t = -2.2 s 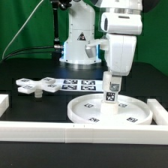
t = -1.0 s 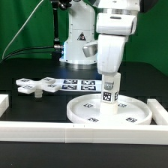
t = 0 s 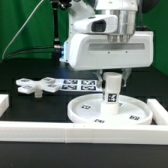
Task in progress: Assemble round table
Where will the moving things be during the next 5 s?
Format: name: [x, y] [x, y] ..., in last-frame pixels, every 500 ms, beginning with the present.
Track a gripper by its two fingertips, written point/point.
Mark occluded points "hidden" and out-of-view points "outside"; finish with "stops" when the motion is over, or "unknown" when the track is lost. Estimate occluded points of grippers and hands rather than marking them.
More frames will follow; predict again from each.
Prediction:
gripper: [104, 88]/[118, 86] [102, 87]/[119, 87] [103, 86]/[119, 88] [106, 85]/[118, 89] [104, 84]/[122, 90] [99, 85]/[126, 87] [99, 86]/[126, 85] [101, 87]/[124, 83] [103, 88]/[118, 82] [108, 89]/[112, 81] [109, 89]/[105, 81]

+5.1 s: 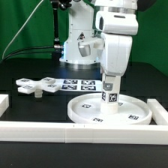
gripper: [108, 89]/[104, 81] [101, 86]/[101, 84] [100, 85]/[100, 85] [103, 84]/[102, 82] [107, 87]/[106, 80] [112, 89]/[111, 81] [112, 87]/[112, 83] [111, 87]/[113, 83] [107, 86]/[118, 83] [105, 85]/[120, 84] [103, 85]/[121, 85]

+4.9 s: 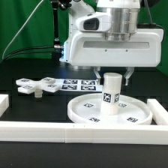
gripper: [104, 85]/[121, 85] [103, 84]/[120, 85] [105, 83]/[119, 86] [108, 83]/[116, 87] [109, 83]/[116, 88] [106, 83]/[123, 87] [103, 84]/[128, 86] [101, 86]/[129, 85] [99, 88]/[126, 84] [100, 88]/[125, 83] [107, 89]/[123, 84]

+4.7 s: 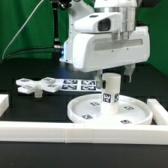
gripper: [102, 88]/[124, 83] [108, 89]/[122, 83] [105, 89]/[112, 85] [105, 89]/[112, 85] [102, 88]/[116, 85] [102, 88]/[119, 86] [95, 86]/[120, 83] [73, 65]/[99, 62] [56, 69]/[81, 66] [31, 71]/[56, 68] [25, 77]/[50, 75]

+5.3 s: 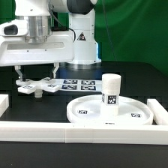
white cross-shaped table base: [38, 86] [38, 86] [39, 86] [40, 85] [52, 77] [81, 58] [101, 48] [105, 54] [109, 60] [112, 63] [113, 66]
gripper: [25, 80]/[49, 78] [25, 84]/[49, 82] [26, 87]/[50, 84] [29, 87]/[47, 85] [36, 83]/[52, 81] [71, 60]/[88, 58] [93, 50]/[112, 48] [92, 52]/[112, 50] [98, 62]/[117, 60] [102, 63]/[122, 61] [102, 65]/[121, 63]

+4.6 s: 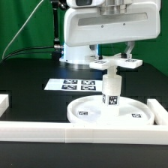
white cross-shaped table base: [113, 63] [113, 67] [113, 72] stops
gripper: [102, 64]/[122, 61] [102, 67]/[122, 65] [103, 73]/[122, 71] [101, 73]/[121, 71] [101, 73]/[121, 71] [102, 73]/[122, 72] [104, 73]/[122, 73] [107, 72]/[118, 74] [110, 71]/[115, 75] [111, 61]/[119, 65] [108, 59]/[124, 60]

